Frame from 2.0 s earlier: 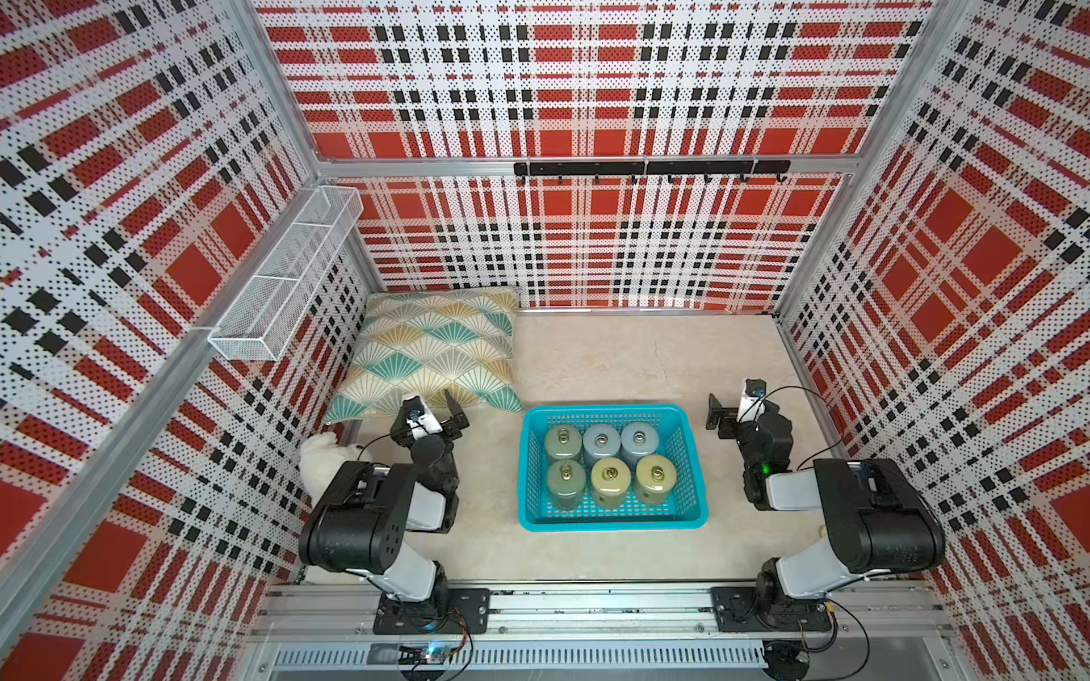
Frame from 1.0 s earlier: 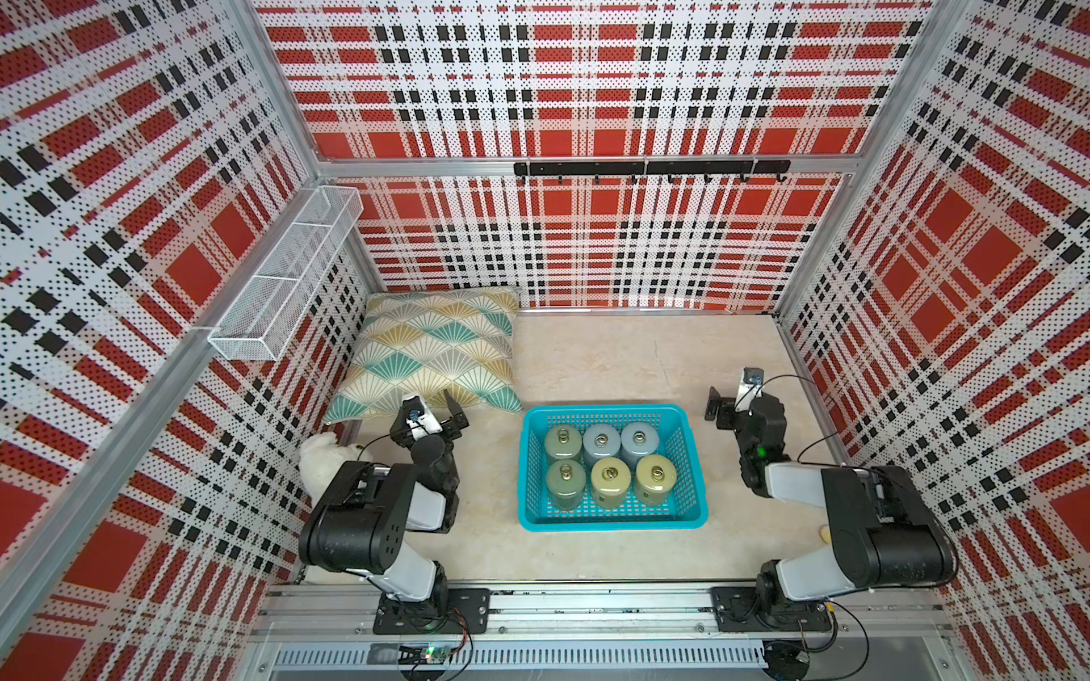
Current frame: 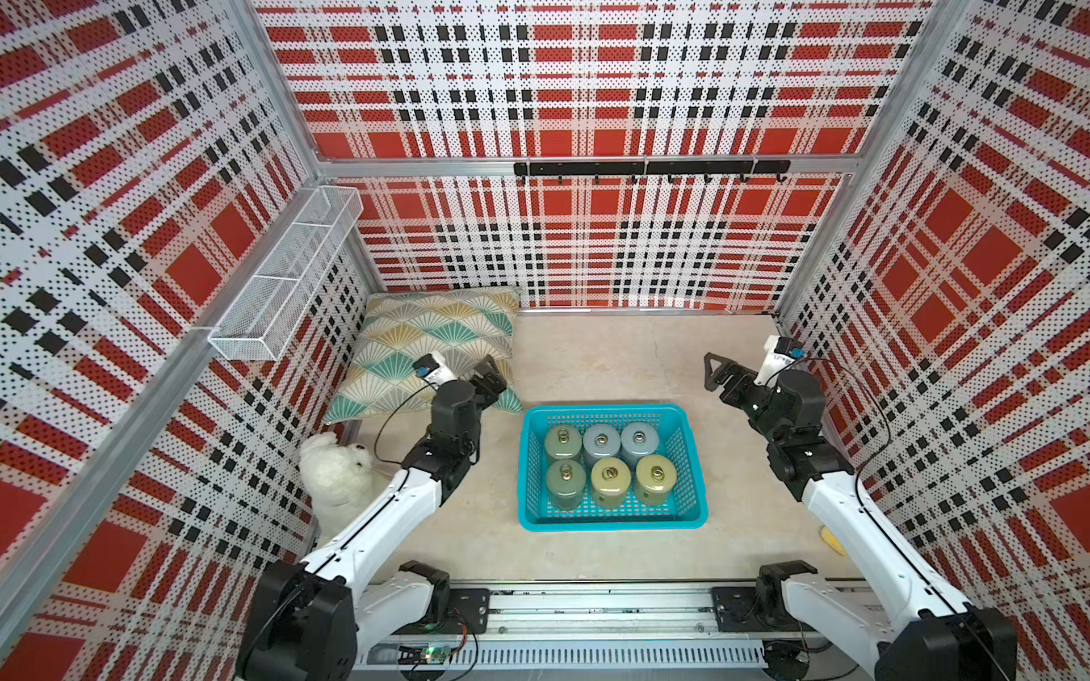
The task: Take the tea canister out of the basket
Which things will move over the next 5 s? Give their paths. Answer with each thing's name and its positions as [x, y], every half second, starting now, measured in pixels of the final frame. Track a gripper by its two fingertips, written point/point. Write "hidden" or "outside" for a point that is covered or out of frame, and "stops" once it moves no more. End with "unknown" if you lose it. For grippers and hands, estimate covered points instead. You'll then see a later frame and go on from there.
robot's left gripper: [458, 381]/[488, 358] [519, 387]/[560, 375] [525, 399]/[569, 397] [540, 427]/[577, 432] [542, 434]/[581, 444] [542, 438]/[582, 451] stops
robot's right gripper: [707, 356]/[741, 371] [643, 387]/[676, 387] [616, 402]/[647, 393] [620, 412]/[651, 402] stops

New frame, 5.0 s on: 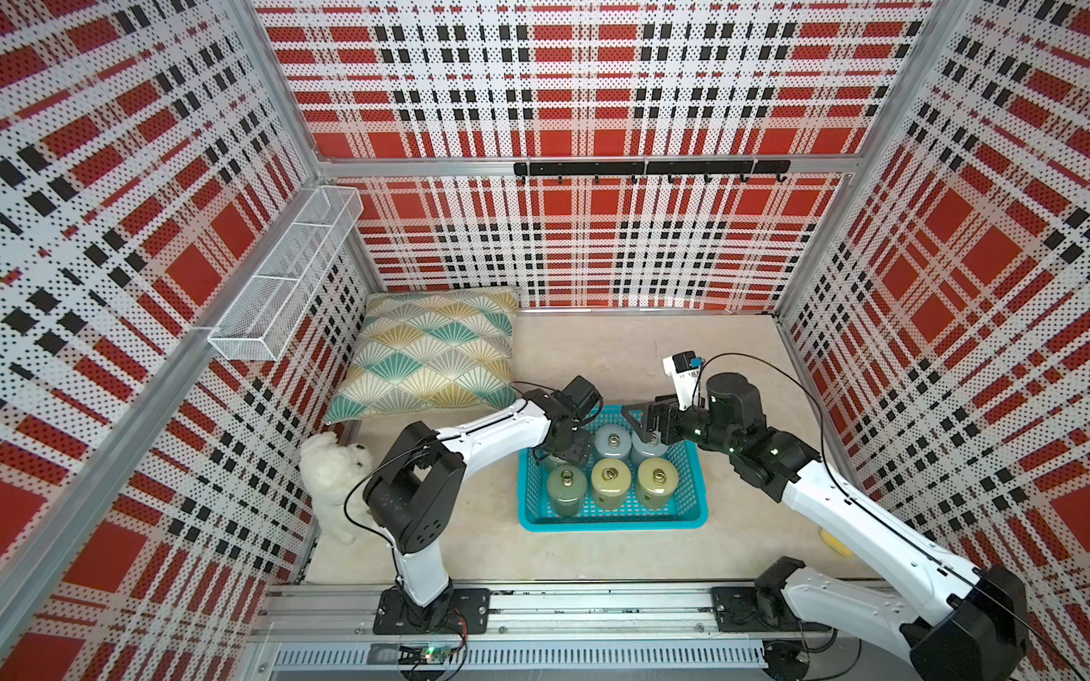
green tea canister: [560, 453] [557, 439] [569, 397] [560, 359] [549, 370] [550, 378] hidden hidden [554, 378] stops
robot's left gripper: [546, 443]/[581, 454] [543, 422]/[580, 433] [551, 380]/[591, 388] [546, 347]/[581, 350] [535, 364]/[567, 366] [537, 372]/[569, 374] [537, 365]/[575, 367] [558, 356]/[601, 357] [535, 398]/[577, 395] [518, 406]/[558, 402] [519, 407]/[559, 404]
robot's right gripper: [622, 410]/[655, 402] [622, 411]/[655, 403] [619, 414]/[651, 404] [619, 414]/[650, 405] [616, 415]/[647, 406] [614, 416]/[646, 407] [615, 416]/[647, 407] [615, 410]/[649, 403] [596, 419]/[635, 408] [594, 442]/[633, 430] [587, 452]/[625, 436]

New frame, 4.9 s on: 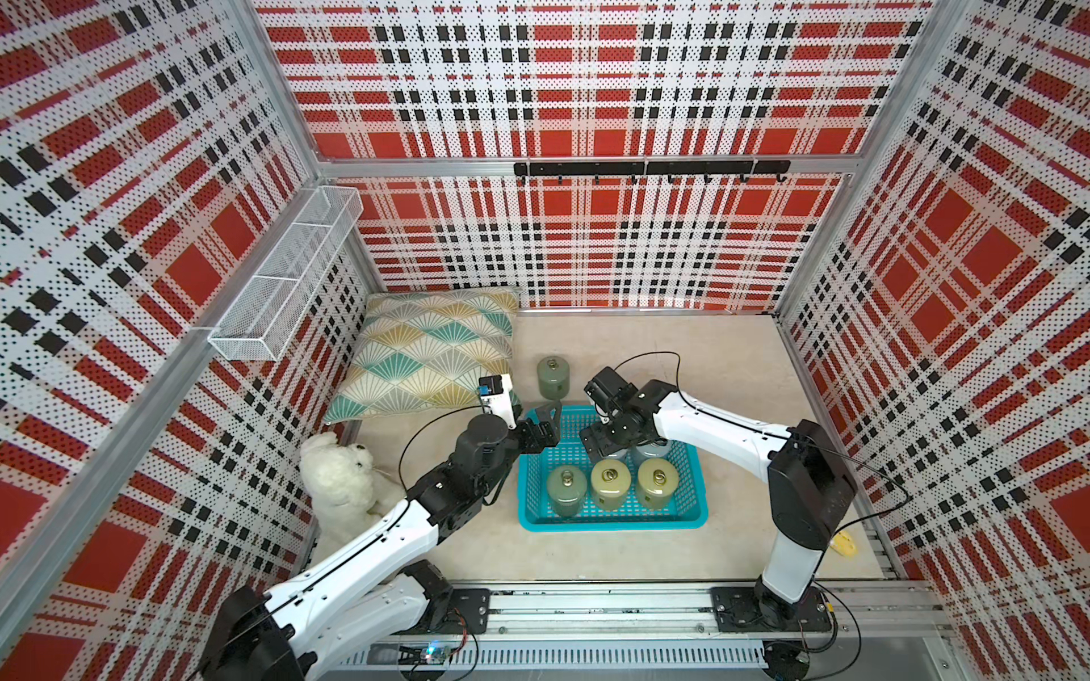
blue-grey tea canister: [611, 444] [611, 444] [611, 444] [613, 439] [609, 398] [594, 377] stops
robot's right gripper: [588, 451]/[626, 435] [586, 457]/[623, 439] [588, 456]/[620, 441] [593, 449]/[627, 433] [589, 400]/[626, 386] [577, 375]/[612, 365] [582, 383]/[614, 375] [583, 389]/[614, 381] [582, 389]/[613, 382] [576, 388]/[612, 381] [585, 364]/[624, 359]

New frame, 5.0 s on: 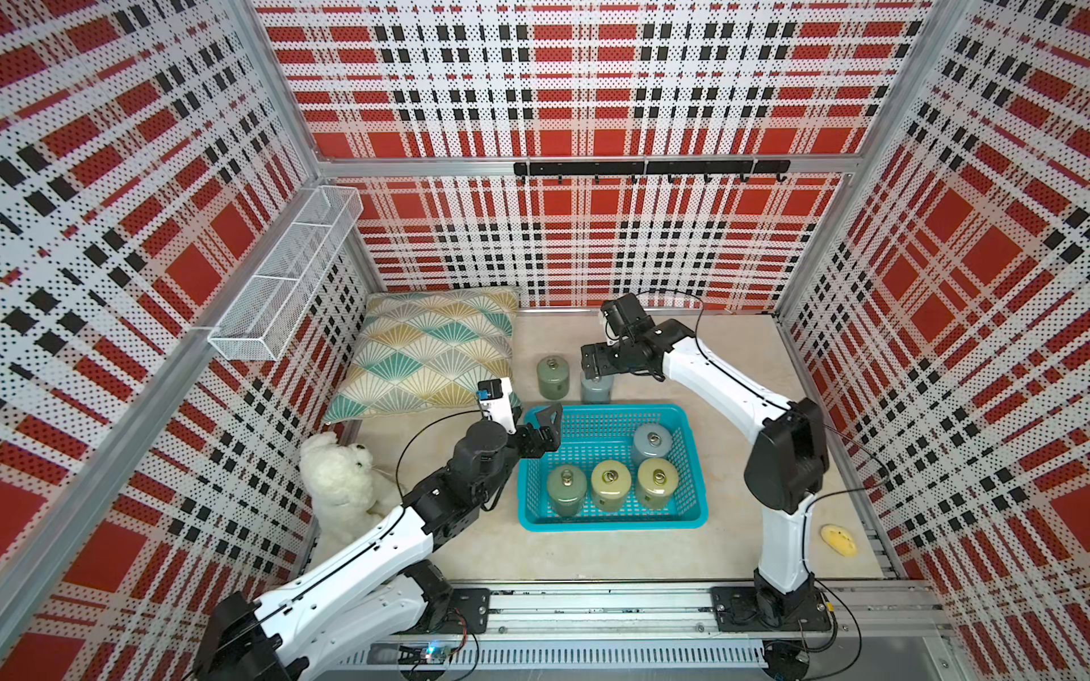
blue-grey tea canister: [652, 444] [652, 444] [652, 444] [652, 444] [652, 444] [652, 444] [652, 443] [652, 421] [641, 389] [637, 369] [636, 378]
robot's left gripper: [520, 410]/[561, 407] [552, 431]/[593, 437] [561, 431]/[601, 439] [560, 428]/[600, 436] [560, 427]/[600, 436] [559, 426]/[599, 435] [558, 425]/[598, 434] [553, 423]/[593, 430] [542, 425]/[582, 431] stops
robot's right gripper: [583, 365]/[623, 360] [608, 401]/[650, 395] [632, 442]/[675, 434] [631, 455]/[673, 446] [628, 457]/[668, 448] [628, 456]/[665, 447] [634, 454]/[669, 446] [634, 425]/[672, 417] [626, 393]/[664, 388] [621, 361]/[656, 359] [624, 378]/[657, 376]

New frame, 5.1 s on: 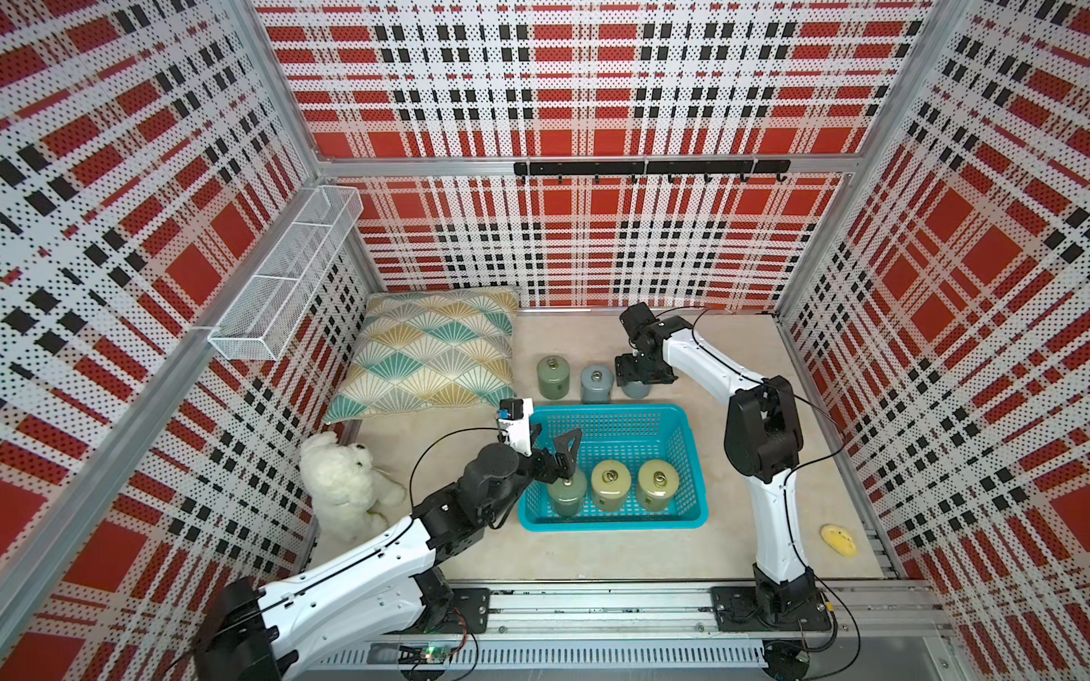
robot's left gripper: [540, 427]/[580, 433] [539, 427]/[579, 432] [539, 427]/[579, 432] [536, 426]/[577, 429] [543, 419]/[583, 419] [546, 449]/[586, 454] [543, 481]/[584, 490] [545, 489]/[587, 502] [550, 489]/[590, 503] [549, 486]/[586, 499] [546, 462]/[585, 472]
robot's right gripper: [623, 380]/[656, 379] [624, 387]/[656, 386] [620, 386]/[658, 384] [625, 367]/[665, 368] [615, 390]/[651, 387] [629, 416]/[662, 408] [629, 425]/[660, 415] [629, 426]/[658, 415] [627, 427]/[655, 416] [624, 429]/[652, 418] [617, 434]/[644, 422]

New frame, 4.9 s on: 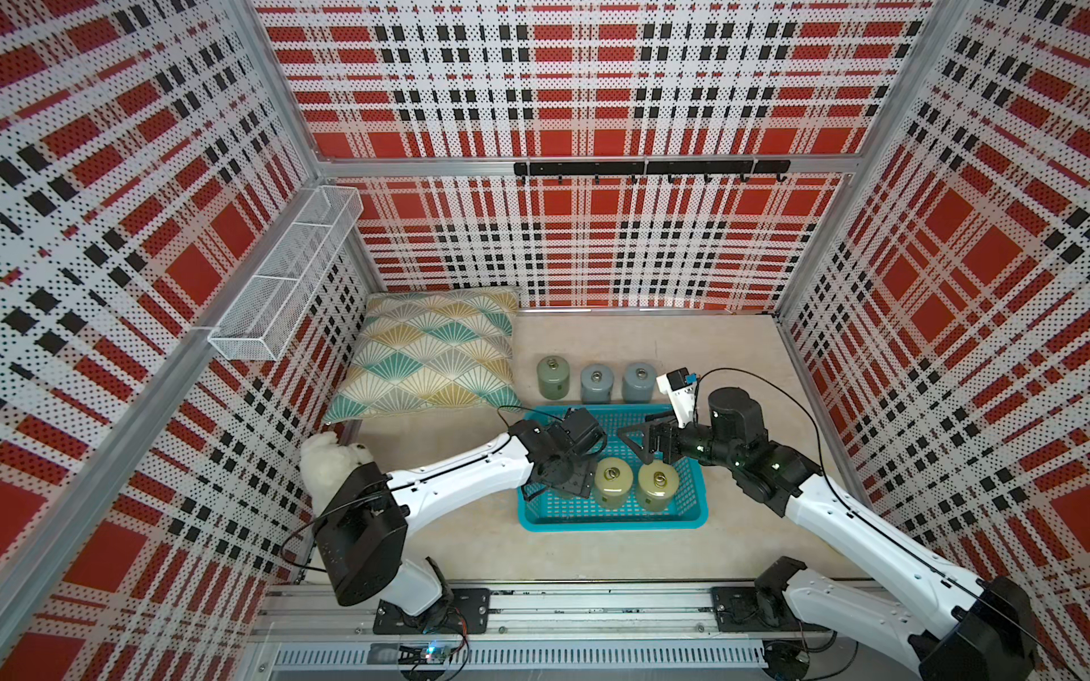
green tea canister: [567, 480] [567, 402] [555, 366] [544, 335] [547, 343] [552, 357] stops
robot's left gripper: [546, 470]/[585, 481] [543, 395]/[584, 399] [536, 352]/[575, 353] [522, 332]/[557, 330] [533, 340]/[564, 339] [537, 359]/[569, 359] [537, 363]/[568, 364] [538, 361]/[569, 361] [538, 361]/[570, 362] [537, 358]/[573, 359] [548, 327]/[588, 327]

